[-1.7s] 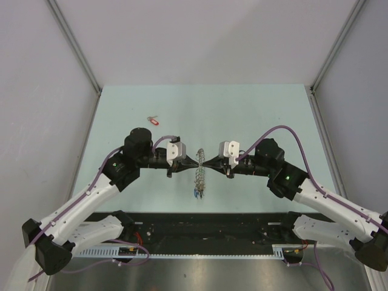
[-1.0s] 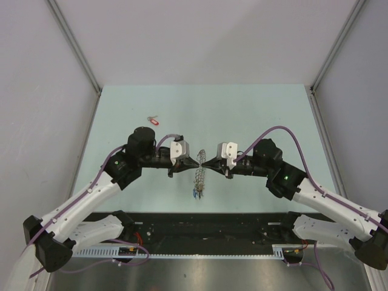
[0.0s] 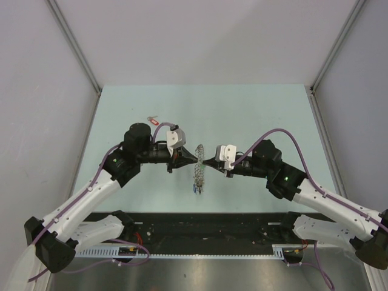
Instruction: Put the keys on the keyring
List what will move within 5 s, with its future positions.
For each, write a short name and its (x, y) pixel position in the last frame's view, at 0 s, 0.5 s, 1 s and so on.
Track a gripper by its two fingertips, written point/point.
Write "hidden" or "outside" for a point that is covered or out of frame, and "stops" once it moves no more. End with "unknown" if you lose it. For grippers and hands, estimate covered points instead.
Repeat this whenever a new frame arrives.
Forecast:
large metal keyring with tagged keys: (199, 167) (199, 164) (198, 162) (197, 161) (196, 160) (195, 158) (195, 160) (201, 168) (204, 177) (203, 178) (202, 174)
key with green tag: (204, 165) (203, 163) (201, 161) (200, 160) (199, 159) (199, 158) (200, 158) (204, 163) (205, 171) stops
robot's left gripper: (197, 160)/(197, 160) (197, 158)/(197, 158) (197, 154)/(197, 154) (197, 154)/(197, 154) (195, 152)/(195, 152) (195, 149)/(195, 149) (193, 149)/(193, 149) (192, 144)/(195, 153) (197, 157)/(197, 167) (202, 169)/(202, 169) (203, 164)/(203, 164)
robot's right gripper: (203, 163)/(203, 163) (201, 161)/(201, 161) (201, 163)/(203, 155) (203, 159)/(207, 149) (200, 151)/(202, 147) (198, 151)/(200, 147) (198, 149)/(198, 149) (202, 155)/(202, 155) (203, 164)/(203, 164) (202, 168)/(202, 168) (207, 165)/(207, 165)

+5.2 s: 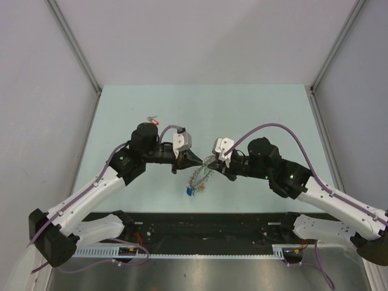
large metal keyring with tagged keys: (202, 172) (202, 168) (197, 161) (200, 162) (201, 164) (198, 162) (199, 171) (202, 171) (203, 171) (203, 171) (203, 168)
key with green tag: (207, 170) (205, 167) (200, 161) (202, 160) (202, 162) (203, 162) (205, 162) (206, 164) (206, 164) (207, 163) (208, 160)
robot's left gripper: (202, 162)/(202, 162) (201, 158)/(201, 158) (200, 151)/(200, 151) (200, 151)/(200, 151) (201, 152)/(201, 152) (201, 152)/(201, 152) (198, 146)/(202, 157) (203, 157)/(204, 164) (204, 164)/(204, 166) (204, 161)/(204, 161) (200, 156)/(200, 156)
robot's right gripper: (208, 166)/(208, 166) (202, 166)/(202, 166) (201, 161)/(204, 155) (208, 155)/(214, 146) (202, 158)/(206, 151) (203, 157)/(203, 157) (207, 160)/(207, 160) (208, 162)/(208, 162) (208, 162)/(208, 162) (209, 160)/(209, 160) (207, 157)/(207, 157)

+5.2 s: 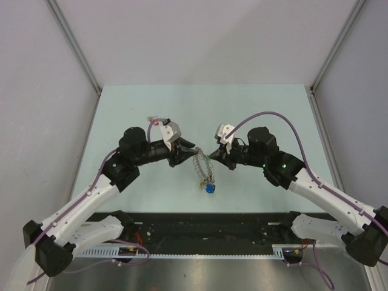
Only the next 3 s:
large metal keyring with tagged keys: (203, 167) (230, 145) (258, 124) (272, 135) stops
key with green tag: (208, 159) (235, 141) (264, 123) (273, 151) (276, 154) stops
robot's left gripper: (195, 145)/(198, 151) (154, 118)/(173, 128) (130, 115)/(151, 117) (109, 129)/(133, 129) (81, 152)/(106, 150) (96, 154)/(118, 149) (99, 154)/(120, 149)
robot's right gripper: (210, 155)/(210, 155) (226, 133)/(226, 133) (264, 117)/(264, 117) (288, 136)/(301, 143) (313, 127)/(334, 138) (325, 145)/(345, 158) (315, 150)/(336, 161)

